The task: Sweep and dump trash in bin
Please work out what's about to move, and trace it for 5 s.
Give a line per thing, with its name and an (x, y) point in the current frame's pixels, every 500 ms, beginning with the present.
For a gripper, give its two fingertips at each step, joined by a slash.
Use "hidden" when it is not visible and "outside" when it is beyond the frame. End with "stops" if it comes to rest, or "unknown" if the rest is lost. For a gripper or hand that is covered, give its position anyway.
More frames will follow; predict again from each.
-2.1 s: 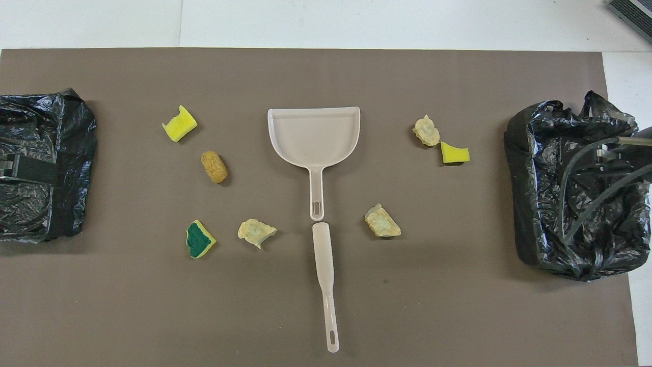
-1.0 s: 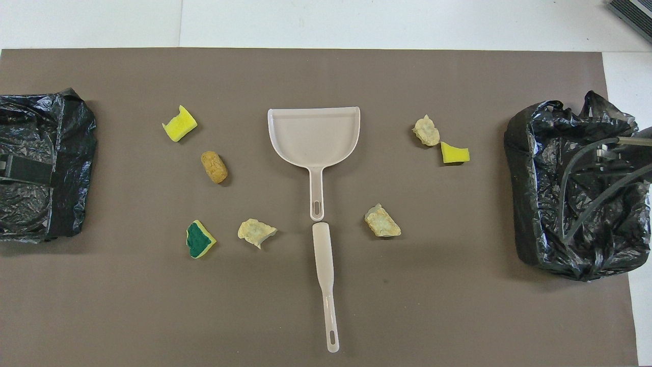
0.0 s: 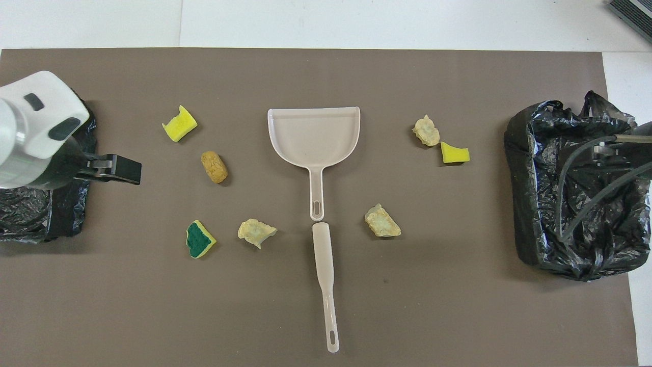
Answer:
beige dustpan: (315, 143) (315, 143) (315, 143) (315, 143) (315, 143) (315, 143) (316, 142) (328, 128) (341, 113) (353, 143) (343, 166)
beige hand brush: (326, 280) (326, 280) (326, 280) (326, 280) (326, 280) (326, 280) (325, 280) (309, 277) (257, 250) (185, 188) (152, 155)
robot's left gripper: (140, 177)/(86, 176) (224, 210)/(176, 209) (284, 252)/(240, 249) (334, 292)/(293, 289) (351, 311)/(312, 308) (344, 309)/(320, 309) (336, 306)/(325, 307) (323, 308)/(312, 309) (269, 276)/(257, 279) (194, 215)/(182, 217) (148, 181)/(136, 180)
robot's right gripper: (613, 172)/(558, 167) (516, 137)/(469, 129) (464, 130)/(421, 120) (401, 135)/(361, 123) (343, 154)/(306, 143) (329, 176)/(293, 172) (323, 186)/(308, 185) (337, 172)/(325, 172) (387, 153)/(377, 159) (411, 153)/(406, 165) (397, 155)/(398, 167)

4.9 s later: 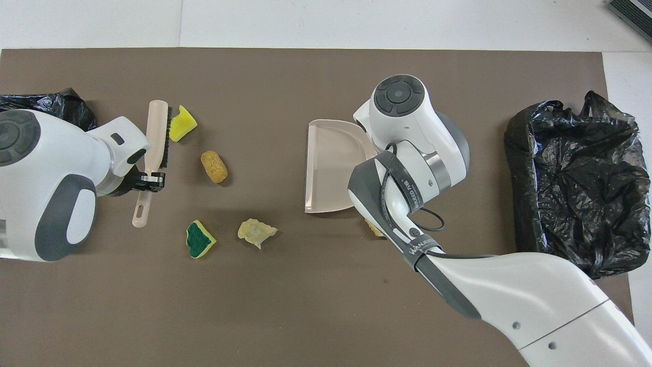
beige dustpan: (343, 166) (343, 166) (335, 175) (331, 177) (330, 179) (331, 178) (333, 178) (336, 183) (336, 193) stops
beige hand brush: (153, 157) (148, 147) (184, 162) (237, 187) (288, 208) (271, 207) (229, 222) (196, 255) (200, 266) (228, 253) (265, 243)
yellow sponge piece: (180, 124) (180, 124) (213, 136) (264, 161) (316, 189) (323, 191) (327, 190) (329, 196) (325, 206) stops
brown nugget: (214, 166) (214, 166) (215, 169) (257, 196) (294, 214) (290, 214) (285, 199) (283, 196) (283, 196) (284, 195) (291, 194)
green and yellow sponge piece: (200, 240) (200, 240) (200, 240) hidden hidden hidden hidden hidden (206, 236) (237, 215) (270, 206)
pale bread scrap with crust: (257, 232) (257, 232) (257, 232) (257, 232) hidden (257, 232) (257, 232) (257, 232) (257, 232) (260, 233) (285, 236)
robot's left gripper: (154, 186)/(143, 185) (143, 174)/(133, 171) (177, 187)/(167, 184) (234, 215)/(224, 212) (290, 236)/(280, 234) (292, 225)/(281, 227) (244, 237)/(234, 244) (218, 271)/(209, 280) (215, 286)/(205, 293) (243, 273)/(233, 278) (283, 264)/(274, 269)
robot's right gripper: (396, 158)/(396, 170) (398, 152)/(399, 164) (389, 167)/(389, 179) (384, 175)/(382, 187) (387, 175)/(385, 187) (387, 175)/(386, 187) (389, 162)/(391, 174) (393, 169)/(395, 182) (391, 181)/(391, 194) stops

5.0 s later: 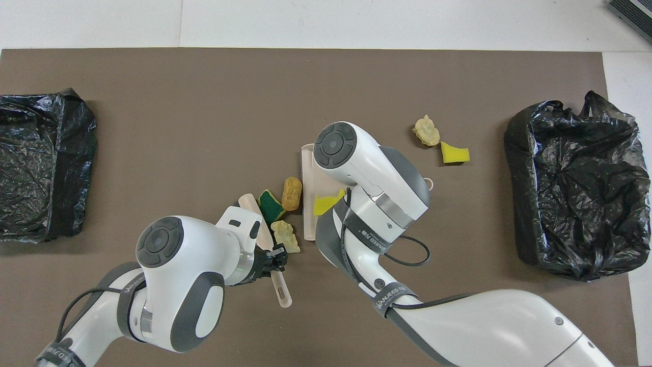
beige dustpan: (338, 191) (340, 191) (341, 191) (342, 191) (342, 188) (347, 173) (356, 159) (384, 138) (478, 137) (595, 166) (626, 174)
beige hand brush: (263, 246) (290, 216) (305, 207) (283, 217) (288, 245) (297, 231) (292, 199) (261, 181) (256, 216) (289, 275) (303, 302)
yellow sponge piece: (328, 204) (331, 204) hidden (338, 208) (337, 208) (340, 198) (347, 185) (372, 167) (464, 169) (591, 198) (627, 202)
brown nugget: (291, 194) hidden hidden hidden hidden (357, 193) (366, 181) (393, 165) (489, 168) (611, 197) (649, 198)
green and yellow sponge piece: (270, 206) hidden hidden (339, 169) (339, 164) (346, 146) (357, 130) (387, 110) (480, 114) (599, 145) (629, 149)
pale bread scrap with crust: (285, 236) hidden hidden (314, 223) (313, 219) (316, 195) (324, 172) (348, 146) (436, 145) (558, 176) (592, 189)
robot's left gripper: (280, 266)/(271, 271) (308, 236)/(299, 241) (328, 231)/(319, 236) (299, 224)/(290, 230) (298, 275)/(289, 280) (329, 256)/(319, 260) (311, 213)/(301, 218) (277, 206)/(266, 210) (258, 233)/(247, 237) (306, 307)/(295, 309) (314, 334)/(303, 336)
robot's right gripper: (394, 180)/(395, 193) (396, 180)/(396, 193) (397, 180)/(397, 193) (397, 181)/(397, 193) (398, 182)/(398, 195) (415, 169)/(413, 181) (414, 165)/(412, 178) (444, 149)/(440, 162) (545, 151)/(542, 165) outside outside

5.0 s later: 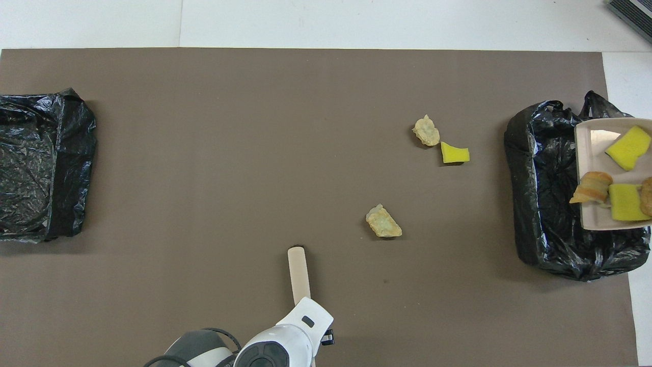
beige dustpan: (626, 173) (620, 178) (616, 169) (616, 162) (623, 159) (614, 165) (615, 170) (617, 172) (613, 175) (483, 136) (377, 130)
yellow sponge piece: (627, 202) (594, 210) (565, 204) (559, 206) (565, 207) (569, 207) (570, 207) (570, 207) (570, 207) hidden (570, 207)
brown nugget: (649, 197) (623, 212) (596, 204) (570, 184) (589, 188) (584, 184) (583, 183) (584, 183) hidden hidden (585, 185)
green and yellow sponge piece: (629, 148) (618, 152) (610, 142) (602, 140) (604, 146) (590, 154) (569, 159) (563, 155) (564, 150) hidden (564, 150)
pale bread scrap with crust: (592, 189) (546, 183) (544, 183) (544, 183) (544, 183) (544, 183) (544, 183) (544, 183) (544, 183) hidden (544, 183)
robot's left gripper: (314, 334)/(303, 335) (291, 268)/(251, 279) (226, 188)/(187, 199) (152, 159)/(110, 163) (124, 151)/(78, 155) (100, 162)/(49, 165) (91, 171)/(36, 172) (78, 186)/(21, 183) (75, 183)/(18, 181) (75, 184)/(19, 182) (69, 183)/(12, 182)
robot's right gripper: outside outside outside outside outside outside outside outside outside (561, 153)/(555, 170) (430, 160)/(421, 171)

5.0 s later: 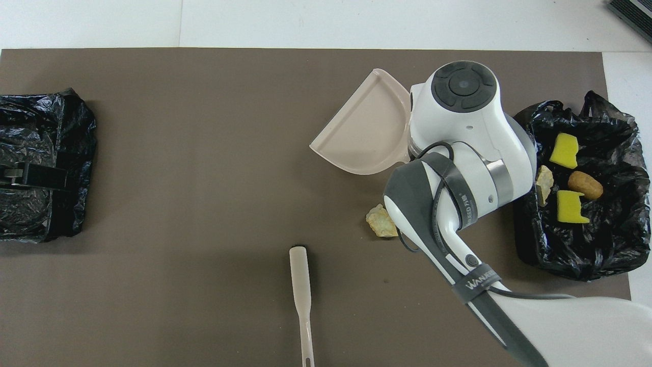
beige dustpan: (371, 129) (333, 129) (298, 133) (292, 144) stops
robot's left gripper: (68, 183)/(12, 181) (70, 170)/(15, 169) (74, 170)/(20, 170) (75, 171)/(21, 170) (79, 168)/(25, 167) (102, 159)/(50, 156) (175, 147)/(131, 141) (254, 153)/(214, 148) (308, 180)/(270, 180) (315, 191)/(288, 194) (312, 192)/(289, 195)
robot's right gripper: (425, 161)/(416, 172) (361, 175)/(348, 179) (319, 182)/(306, 183) (307, 193)/(294, 194) (308, 187)/(289, 188) (338, 182)/(295, 183) (333, 281)/(287, 287) (325, 309)/(285, 316) (317, 331)/(279, 336) (324, 337)/(286, 342) (320, 338)/(292, 342)

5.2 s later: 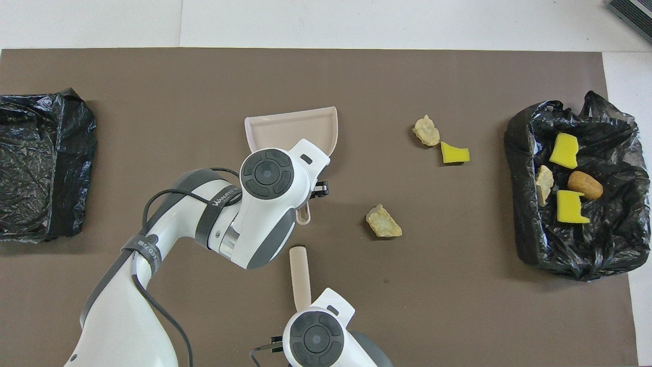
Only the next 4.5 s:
beige dustpan: (292, 145) (293, 145) (285, 138) (259, 131) (248, 148) (264, 172) (279, 191) (293, 206) (299, 210) (310, 213)
beige hand brush: (303, 303) (304, 300) (329, 294) (399, 261) (472, 186) (465, 167) (437, 181) (419, 196) (442, 218) (408, 225)
small pale bread scrap: (426, 131) (426, 131) (426, 131) (426, 131) (426, 131) (423, 132) (407, 134) (388, 137) stops
small yellow sponge piece: (454, 153) (454, 153) (454, 153) (454, 153) (454, 153) (438, 161) (410, 177) (397, 196) (428, 216) (384, 225)
pale bread wedge: (383, 221) (383, 221) (383, 221) (383, 221) (383, 221) (383, 221) (383, 221) (383, 221) (381, 223) (365, 231)
robot's left gripper: (312, 193)/(288, 196) (306, 195)/(294, 196) (284, 185)/(272, 184) (227, 173)/(216, 167) (194, 183)/(187, 172) (207, 198)/(203, 186) (226, 215)/(223, 202) (238, 228)/(234, 215) (246, 234)/(242, 222) (256, 239)/(252, 226)
robot's right gripper: (321, 338)/(293, 342) (316, 333)/(306, 335) (335, 328)/(324, 330) (416, 308)/(403, 310) (495, 218)/(483, 220) (487, 188)/(476, 190) (443, 212)/(434, 216) (444, 226)/(433, 229) (465, 251)/(454, 254) (421, 256)/(411, 257)

